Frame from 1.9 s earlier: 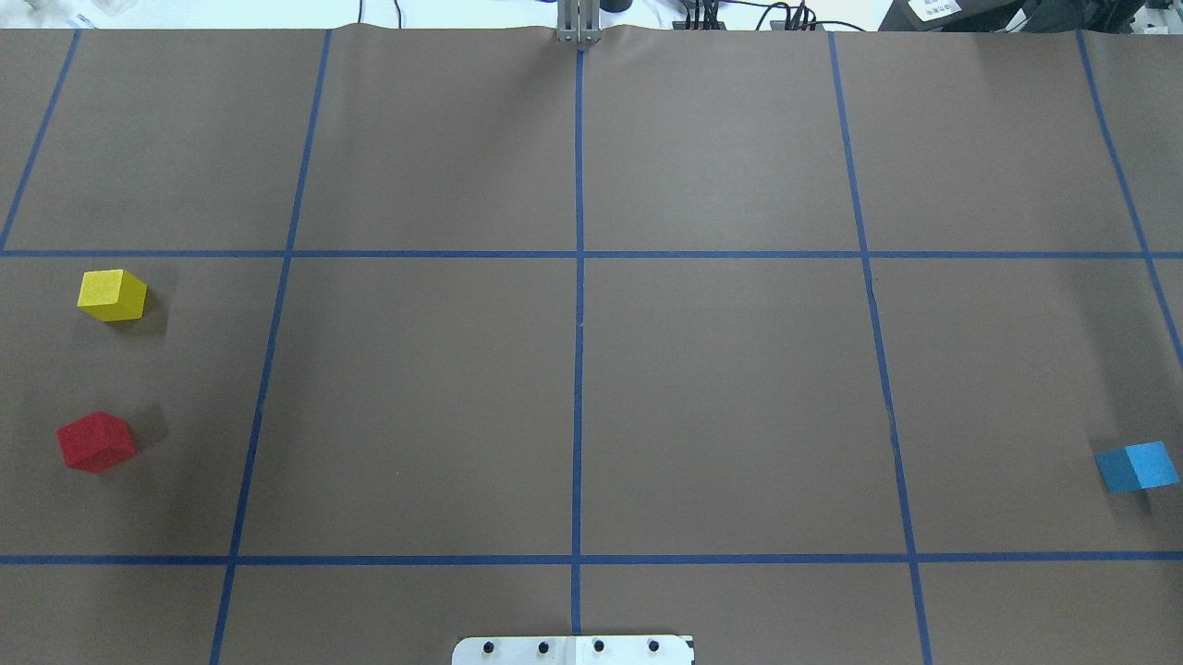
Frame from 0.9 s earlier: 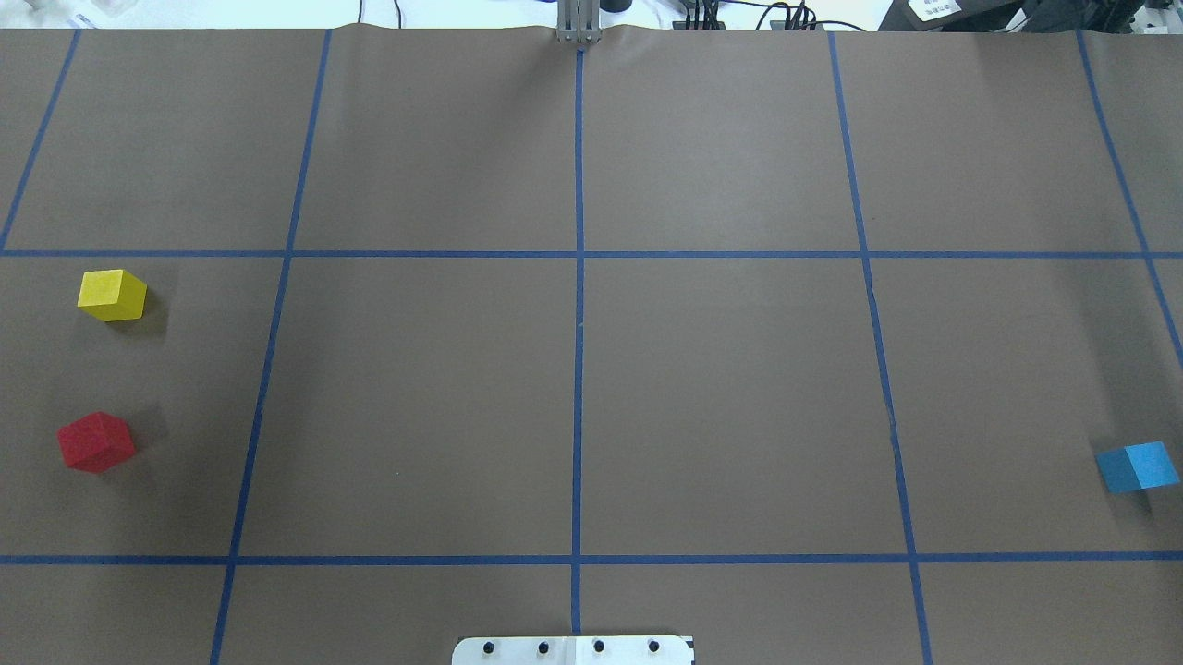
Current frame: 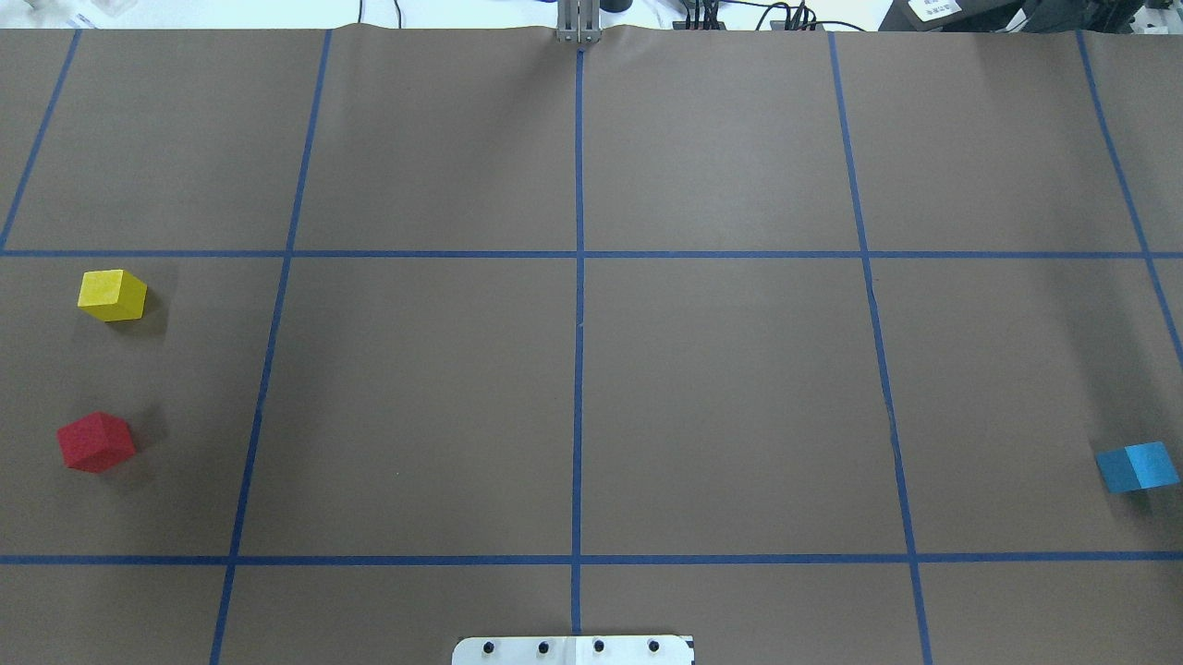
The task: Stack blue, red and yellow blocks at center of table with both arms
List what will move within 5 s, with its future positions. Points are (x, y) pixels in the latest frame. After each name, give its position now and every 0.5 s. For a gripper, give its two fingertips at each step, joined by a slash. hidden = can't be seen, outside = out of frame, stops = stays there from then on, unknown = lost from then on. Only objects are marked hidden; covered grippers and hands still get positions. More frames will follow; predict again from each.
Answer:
blue block: (1137, 467) (1137, 467) (1137, 467) (1137, 467) (1137, 467) (1137, 467) (1137, 467) (1136, 467) (1100, 440) (937, 301) (814, 285)
robot's right gripper: outside outside outside (1163, 406)/outside (1124, 440)/outside (1110, 459)/(1179, 449) (1114, 469)/(1180, 460) (1113, 467)/(1155, 460) (1082, 438)/(1119, 432) (917, 291)/(956, 288) (705, 248)/(743, 242)

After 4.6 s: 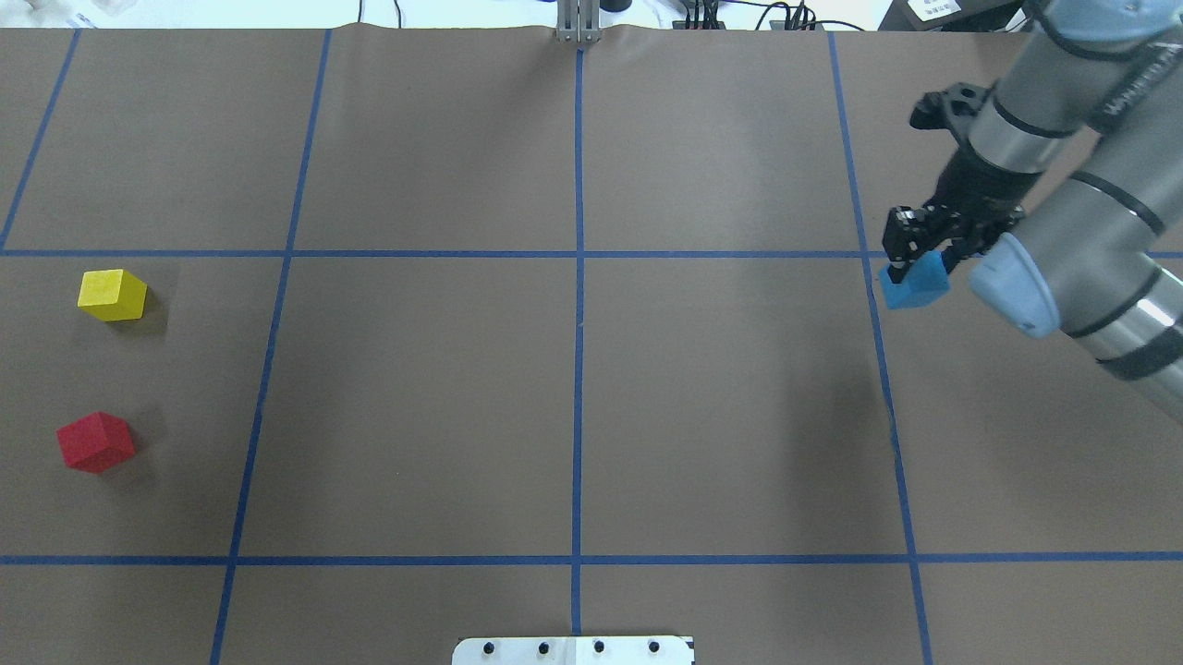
blue block: (913, 281) (798, 286) (683, 292) (600, 301) (585, 315) (576, 319) stops
robot's left gripper: outside outside outside outside outside outside outside outside outside/(21, 308) (16, 376)/(94, 358) (25, 422)/(103, 404)
robot's right gripper: (885, 277)/(924, 273) (685, 250)/(724, 245) (616, 280)/(654, 280) (578, 295)/(616, 296) (566, 312)/(603, 313) (556, 314)/(594, 314) (541, 275)/(610, 277) (636, 197)/(705, 203) (762, 180)/(829, 177) (808, 181)/(873, 174) (810, 186)/(874, 178)

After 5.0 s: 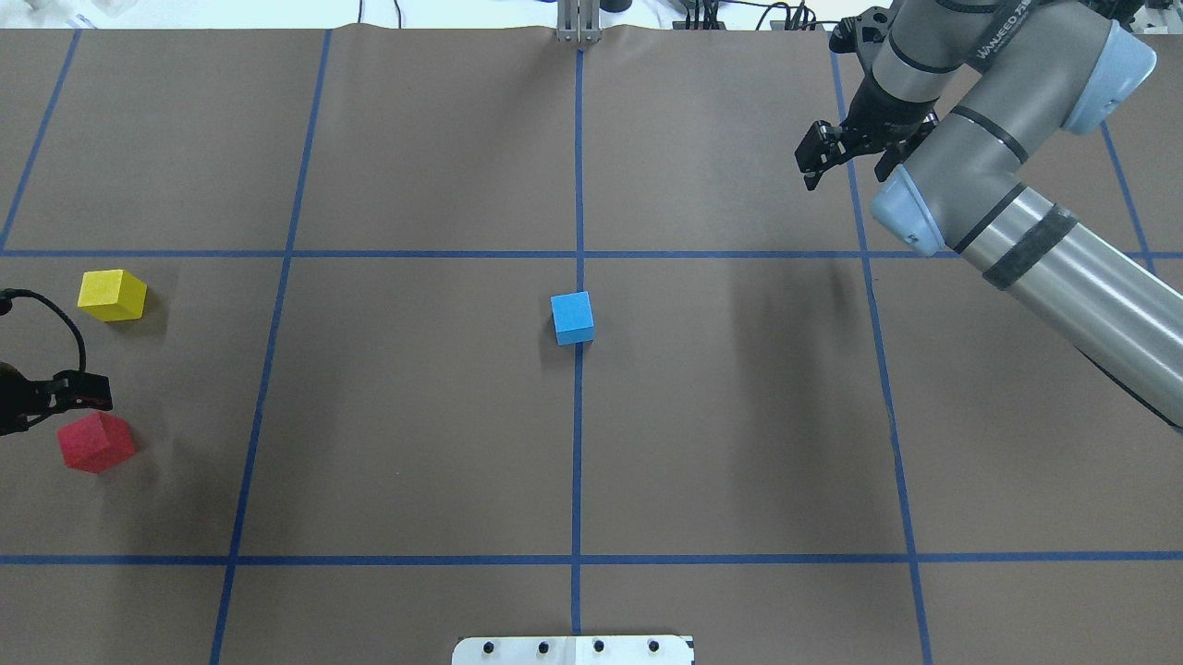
red block: (96, 441) (96, 441) (96, 441) (96, 441) (96, 441) (97, 439) (98, 433) (228, 387) (387, 331) (527, 283) (547, 288)
robot's left gripper: (26, 421)/(104, 402) (22, 439)/(100, 420) (34, 437)/(111, 418) (46, 450)/(123, 432) (51, 460)/(127, 443) (67, 459)/(120, 447) (85, 448)/(130, 438) (172, 404)/(218, 400) (379, 334)/(427, 334) (507, 293)/(553, 294) (541, 301)/(584, 302)
robot's right gripper: (810, 186)/(874, 177) (810, 193)/(874, 184) (812, 196)/(877, 187) (812, 204)/(876, 195) (813, 209)/(876, 200) (815, 211)/(879, 202) (815, 211)/(879, 201) (818, 204)/(882, 195) (838, 181)/(904, 174) (908, 169)/(973, 163) (943, 167)/(1008, 163)

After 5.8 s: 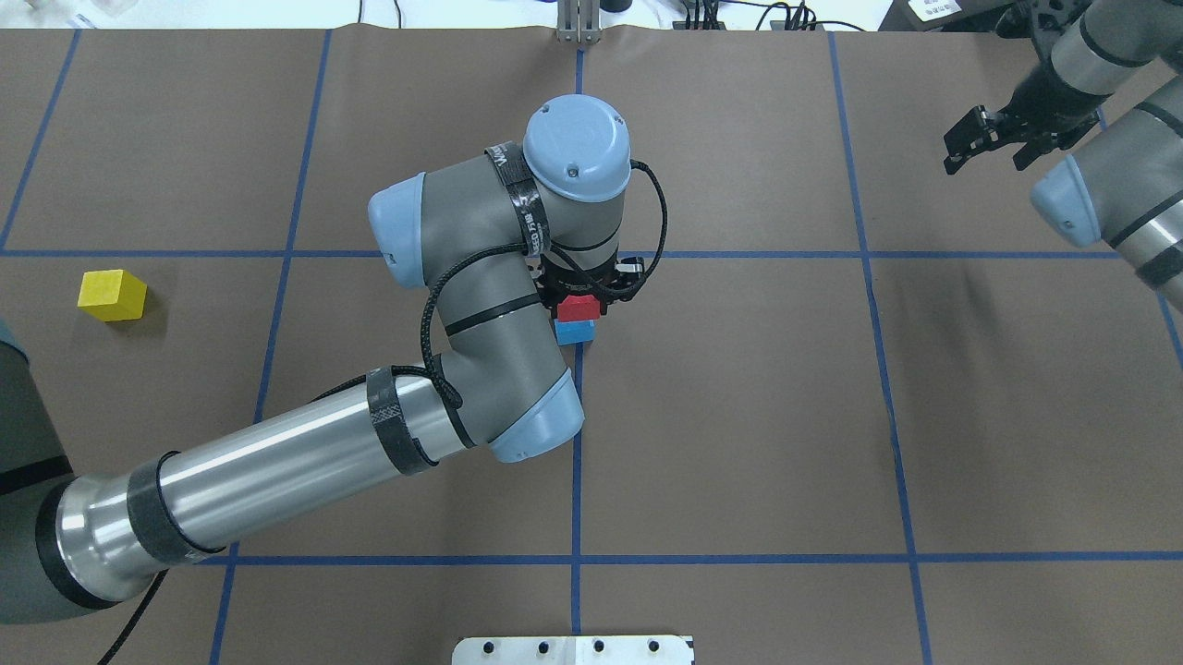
robot's left gripper: (557, 310)/(600, 308) (558, 311)/(599, 305) (551, 312)/(593, 308) (550, 313)/(592, 309) (542, 311)/(612, 302) (532, 289)/(604, 277) (376, 228)/(458, 225) (152, 208)/(234, 217) (81, 237)/(154, 245) (69, 252)/(139, 259) (63, 262)/(133, 269)

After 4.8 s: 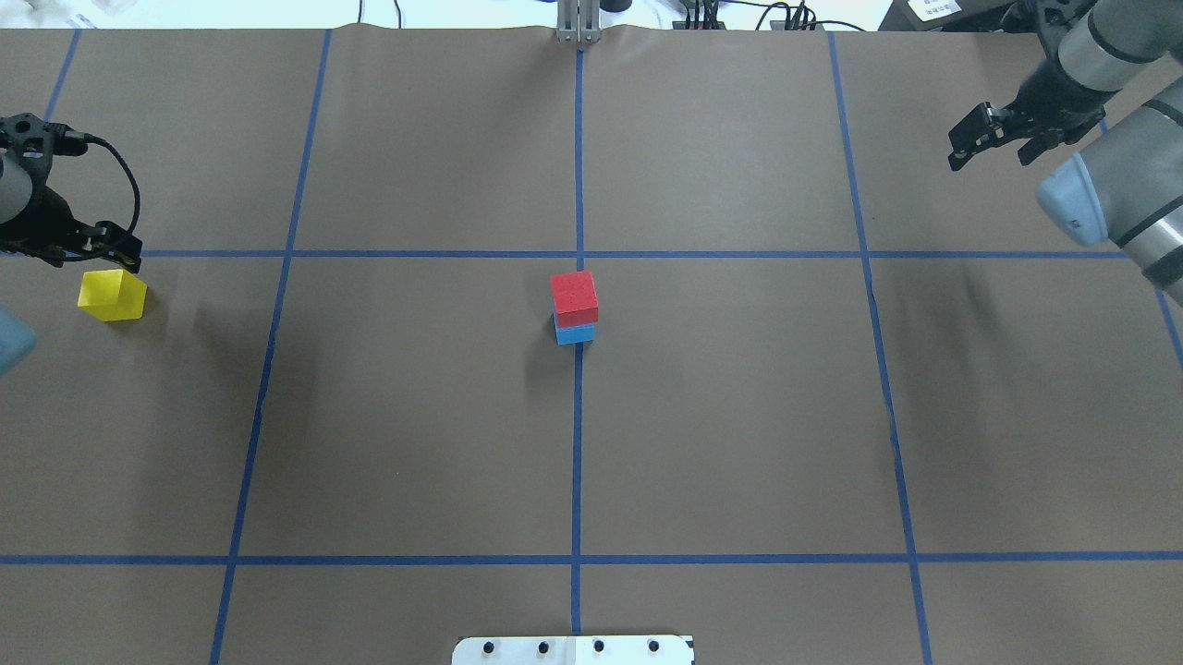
yellow block: (111, 296) (109, 296) (107, 296) (107, 296) (107, 296) (108, 296) (112, 293) (125, 285) (349, 222) (534, 243) (573, 277)
robot's left gripper: (64, 260)/(134, 266) (60, 268)/(131, 274) (60, 274)/(129, 281) (63, 274)/(132, 277) (65, 279)/(134, 278) (83, 295)/(150, 292) (99, 297)/(141, 295) (152, 253)/(196, 251) (330, 222)/(378, 221) (516, 252)/(563, 249) (548, 282)/(592, 281)

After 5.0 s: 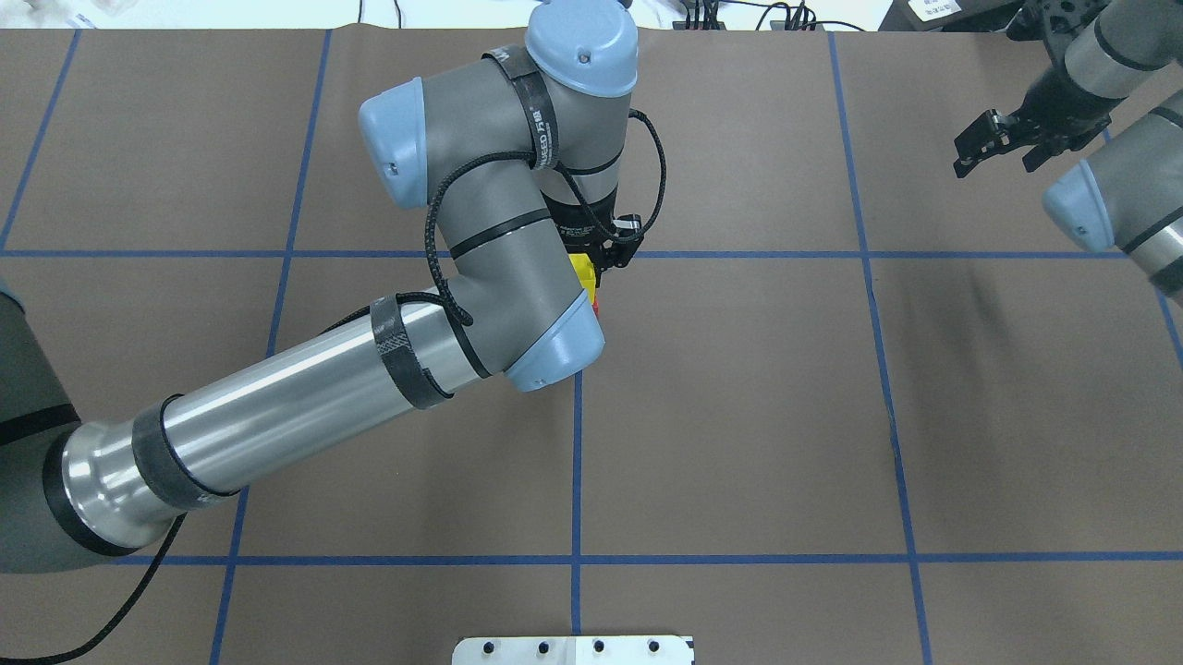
robot's left gripper: (547, 282)/(592, 280) (553, 286)/(597, 284) (550, 287)/(593, 285) (536, 286)/(604, 282) (533, 270)/(610, 265) (406, 238)/(495, 233) (70, 175)/(163, 196) outside outside outside outside
robot's right gripper: (959, 172)/(1024, 166) (960, 172)/(1025, 166) (960, 171)/(1025, 165) (961, 172)/(1026, 166) (965, 167)/(1030, 162) (986, 158)/(1053, 152) (1097, 157)/(1167, 158) outside outside outside outside

